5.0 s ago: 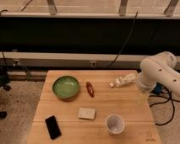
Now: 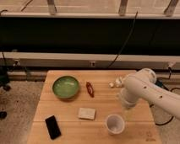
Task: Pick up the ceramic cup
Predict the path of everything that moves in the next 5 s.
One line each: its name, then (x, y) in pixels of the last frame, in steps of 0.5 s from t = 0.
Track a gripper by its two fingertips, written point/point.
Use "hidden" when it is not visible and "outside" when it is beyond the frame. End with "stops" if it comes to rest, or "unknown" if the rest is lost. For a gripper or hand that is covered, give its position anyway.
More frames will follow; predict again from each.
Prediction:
robot's right gripper: (124, 120)/(114, 99) (123, 122)/(113, 100) (122, 123)/(112, 102) (122, 124)/(111, 103) (121, 123)/(109, 102) (119, 121)/(106, 100) (116, 125)/(102, 106) (114, 127)/(100, 109) (110, 124)/(102, 115) (110, 119)/(109, 118) (109, 118)/(108, 117)

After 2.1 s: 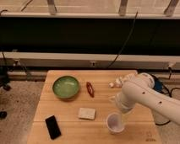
white ceramic cup: (115, 123) (116, 124) (116, 124) (116, 124) (116, 124) (116, 123) (117, 123) (119, 122) (119, 120) (120, 119) (121, 118)
robot's right gripper: (121, 122)/(108, 101) (119, 122)/(105, 102) (115, 126)/(102, 106) (113, 127)/(99, 110) (110, 123)/(104, 116) (111, 119)/(110, 118) (110, 118)/(109, 117) (110, 117)/(109, 116) (112, 116)/(111, 115) (112, 114)/(111, 113) (112, 113)/(111, 112)

